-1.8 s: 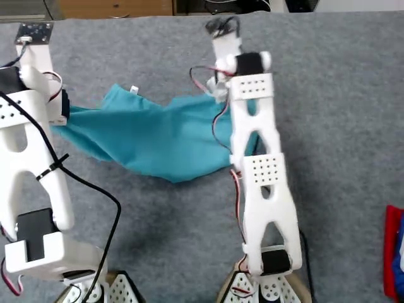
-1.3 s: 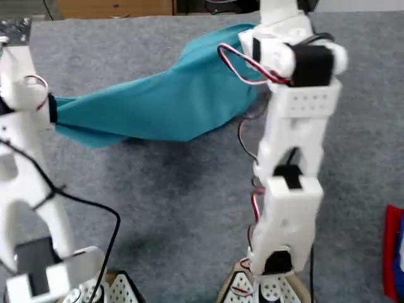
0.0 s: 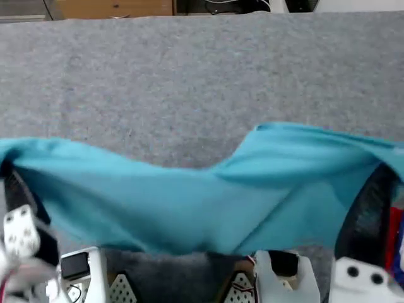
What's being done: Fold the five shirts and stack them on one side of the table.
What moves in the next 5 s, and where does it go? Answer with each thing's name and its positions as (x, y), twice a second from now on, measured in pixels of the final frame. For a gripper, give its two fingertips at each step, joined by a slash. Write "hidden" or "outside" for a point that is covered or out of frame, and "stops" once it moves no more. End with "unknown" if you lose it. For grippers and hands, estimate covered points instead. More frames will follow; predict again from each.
teal T-shirt: (197, 189) (230, 161) (221, 165) (192, 156) (165, 151) (165, 156) (166, 152) (166, 142) (166, 135) (165, 131) (169, 146)
left gripper: (0, 165)/(6, 162) (17, 157)/(28, 153) (0, 155)/(4, 152) (7, 142)/(17, 140) (32, 119)/(40, 117) (41, 110)/(50, 110) (40, 97)/(49, 95) (52, 80)/(60, 79) (60, 82)/(67, 81) (64, 79)/(71, 79) (68, 102)/(74, 102)
right gripper: (386, 163)/(403, 158) outside outside (352, 60)/(367, 56) (278, 53)/(288, 49) (260, 66)/(268, 63) (258, 56)/(266, 53) (249, 33)/(257, 31) (234, 22)/(241, 19) (231, 30)/(238, 28) (245, 61)/(251, 57)

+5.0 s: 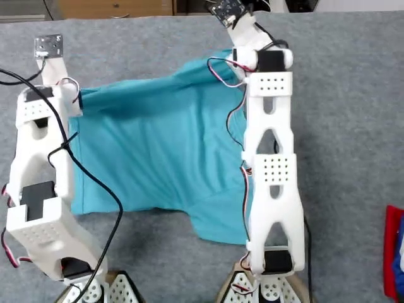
teal T-shirt: (169, 146) (174, 163) (177, 167) (177, 170) (177, 174) stops
left gripper: (68, 102)/(74, 102) (77, 136)/(83, 136) (75, 152)/(81, 152) (76, 156)/(82, 156) (81, 171)/(86, 171) (83, 185)/(89, 186) (82, 189)/(92, 190) (81, 185)/(94, 187) (79, 182)/(97, 184) (79, 182)/(97, 184) (79, 178)/(97, 180)
right gripper: (245, 61)/(251, 57) (260, 80)/(266, 76) (256, 99)/(262, 96) (258, 156)/(263, 152) (259, 194)/(265, 190) (259, 203)/(266, 199) (249, 204)/(256, 199) (231, 199)/(240, 192) (213, 193)/(223, 185) (214, 214)/(222, 207) (217, 223)/(226, 217)

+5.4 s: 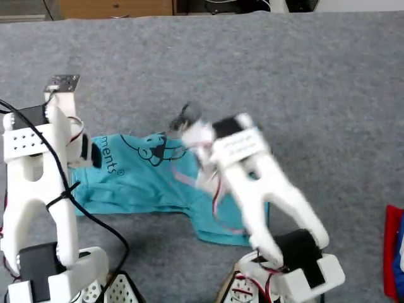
left gripper: (80, 163)/(97, 163) (92, 157)/(109, 155) (75, 166)/(91, 166) (66, 182)/(81, 184) (75, 168)/(90, 169) (80, 157)/(95, 157) (68, 151)/(83, 151) (56, 146)/(71, 144) (59, 167)/(75, 166) (65, 190)/(82, 190) (66, 192)/(82, 192)
right gripper: (216, 189)/(226, 182) (223, 134)/(235, 128) (225, 124)/(236, 118) (225, 122)/(237, 117) (226, 118)/(238, 113) (227, 117)/(238, 111) (223, 126)/(235, 120) (219, 136)/(231, 129) (221, 176)/(233, 167) (223, 214)/(235, 203) (223, 211)/(235, 200)

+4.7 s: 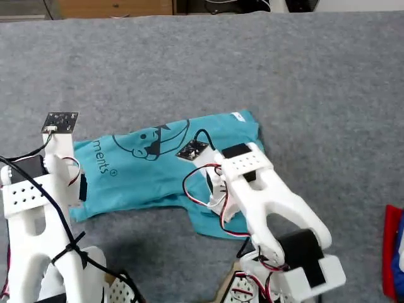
teal T-shirt: (174, 170) (174, 170) (174, 170) (174, 171) (175, 173) (175, 174) (175, 174) (175, 174) (174, 173) (168, 169) (165, 168)
right gripper: (222, 213)/(235, 202) (223, 210)/(235, 199) (222, 213)/(235, 202) (227, 219)/(238, 207) (232, 230)/(241, 215) (229, 234)/(236, 219) (227, 238)/(231, 223) (225, 234)/(227, 226) (228, 218)/(231, 212) (224, 182)/(226, 176) (216, 157)/(218, 151)

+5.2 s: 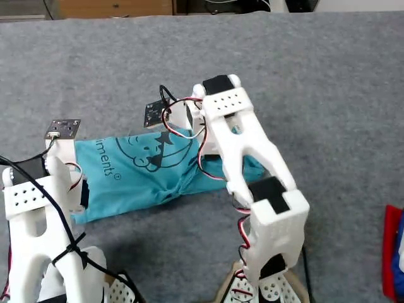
teal T-shirt: (164, 167) (164, 167) (164, 167) (164, 167) (151, 169) (174, 163) (194, 160) (198, 160) (197, 161) stops
left gripper: (68, 199)/(84, 198) (68, 199)/(86, 200) (61, 177)/(86, 170) (70, 183)/(92, 176) (66, 172)/(71, 170) (112, 138)/(118, 138) (191, 135)/(196, 137) (225, 137)/(233, 140) (199, 137)/(208, 140) (161, 137)/(172, 139) (137, 138)/(149, 138)
right gripper: (213, 150)/(215, 144) (213, 155)/(215, 141) (236, 151)/(240, 136) (244, 156)/(248, 140) (244, 156)/(248, 140) (269, 131)/(280, 122) (315, 116)/(328, 110) (327, 115)/(340, 109) (286, 118)/(298, 112) (234, 122)/(246, 114) (204, 130)/(215, 123)

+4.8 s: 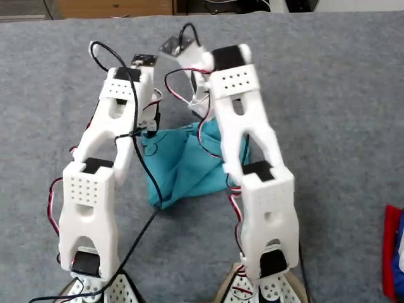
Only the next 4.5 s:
teal T-shirt: (194, 161) (194, 162) (194, 164) (194, 164) (194, 165) (195, 167) stops
right gripper: (203, 124)/(215, 116) (206, 140)/(216, 133) (226, 169)/(235, 161) (239, 162)/(249, 154) (228, 160)/(238, 153) (220, 173)/(230, 166) (229, 184)/(239, 176) (235, 182)/(245, 174) (235, 195)/(245, 187) (236, 208)/(246, 199)

